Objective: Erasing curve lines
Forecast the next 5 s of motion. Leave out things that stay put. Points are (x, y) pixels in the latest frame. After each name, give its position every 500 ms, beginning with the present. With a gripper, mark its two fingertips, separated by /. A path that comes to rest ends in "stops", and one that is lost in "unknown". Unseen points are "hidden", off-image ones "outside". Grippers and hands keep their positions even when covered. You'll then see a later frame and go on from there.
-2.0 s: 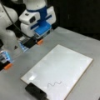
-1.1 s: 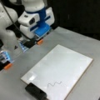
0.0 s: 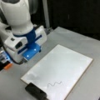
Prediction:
gripper: (27, 62)/(39, 52) (23, 73)/(35, 62) (22, 80)/(34, 69) (25, 86)/(36, 75) (25, 88)/(37, 76) (25, 89)/(36, 77) (27, 91)/(37, 79) (30, 95)/(41, 83) (29, 96)/(40, 85) (29, 96)/(40, 85) (29, 97)/(40, 86)

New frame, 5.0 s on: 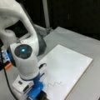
black whiteboard eraser: (36, 92) (36, 92) (36, 92) (36, 92) (37, 90) (37, 86) (40, 87) (41, 87) (44, 85) (45, 84) (46, 85)
gripper: (29, 97)/(40, 86) (30, 97)/(40, 86) (29, 97)/(40, 86) (31, 95)/(39, 88) (32, 94)/(38, 87) (32, 88)/(39, 82) (36, 86)/(43, 81) (36, 85)/(44, 82) (39, 84)/(47, 80) (40, 83)/(49, 79) (40, 83)/(49, 80)

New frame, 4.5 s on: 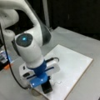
black whiteboard eraser: (45, 84) (46, 85) (46, 85) (46, 86) (46, 86) (46, 87) (49, 84) (54, 82) (58, 79) (62, 78) (66, 80)
gripper: (40, 83)/(49, 79) (40, 83)/(49, 80) (41, 83)/(49, 80) (42, 83)/(50, 80) (41, 84)/(49, 81) (41, 84)/(48, 81) (44, 82)/(52, 79) (48, 80)/(56, 77) (54, 77)/(61, 74) (57, 76)/(64, 73) (61, 78)/(69, 75)

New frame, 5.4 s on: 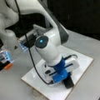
black whiteboard eraser: (67, 80) (62, 82) (50, 82) (43, 82) (37, 84) (37, 90) (39, 93) (40, 94) stops
gripper: (63, 78)/(70, 75) (58, 80)/(65, 76) (45, 80)/(53, 76) (37, 80)/(45, 75) (31, 85)/(37, 78) (31, 93)/(37, 86) (34, 96)/(40, 88) (35, 96)/(41, 89) (35, 96)/(41, 88) (35, 96)/(41, 88) (32, 98)/(42, 86)

